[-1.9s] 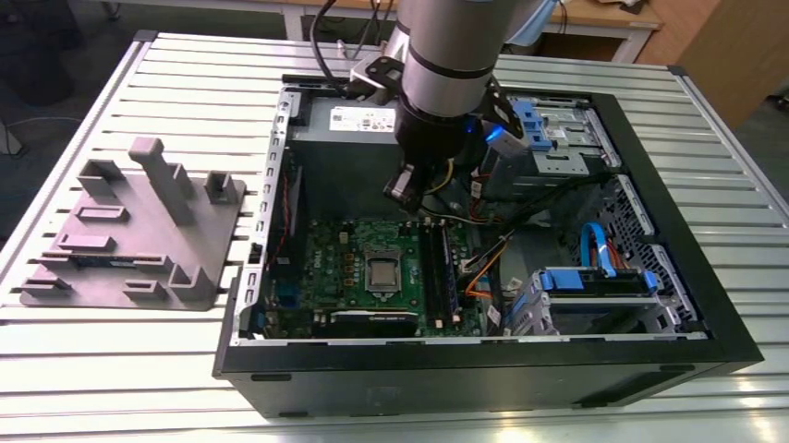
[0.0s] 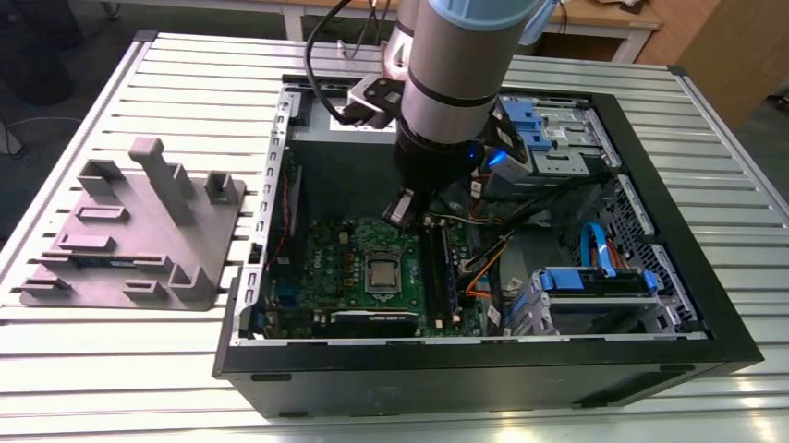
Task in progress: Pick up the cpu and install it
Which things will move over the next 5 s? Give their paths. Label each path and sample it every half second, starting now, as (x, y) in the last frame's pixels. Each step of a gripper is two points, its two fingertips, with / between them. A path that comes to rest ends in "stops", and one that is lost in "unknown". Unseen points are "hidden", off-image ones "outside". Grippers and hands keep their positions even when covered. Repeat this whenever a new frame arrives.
gripper: (414, 234)/(414, 234) (414, 234)/(414, 234) (414, 234)/(414, 235) (412, 236)/(412, 236) (411, 238)/(411, 238) (410, 241)/(410, 241) (410, 244)/(409, 244) stops

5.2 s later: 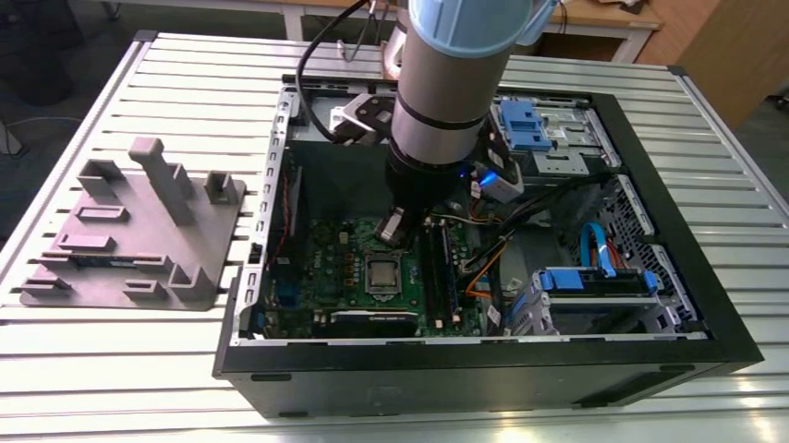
gripper: (407, 250)/(407, 250) (407, 252)/(407, 253) (407, 254)/(407, 254) (408, 256)/(408, 256) (408, 258)/(408, 258) (408, 260)/(408, 260) (408, 263)/(408, 263) (408, 263)/(408, 263) (408, 267)/(408, 267) stops

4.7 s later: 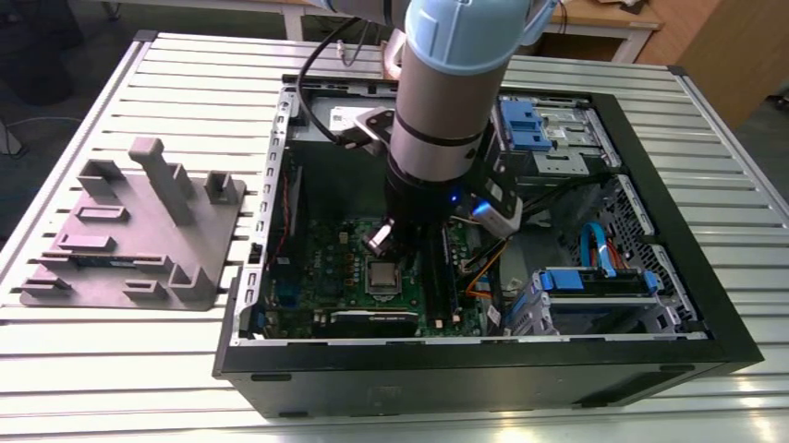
gripper: (408, 270)/(408, 270) (409, 271)/(409, 271) (411, 272)/(410, 272) (411, 276)/(411, 276) (411, 278)/(411, 279) (411, 282)/(411, 282) (411, 285)/(411, 285) (411, 288)/(411, 288) (412, 290)/(412, 290) stops

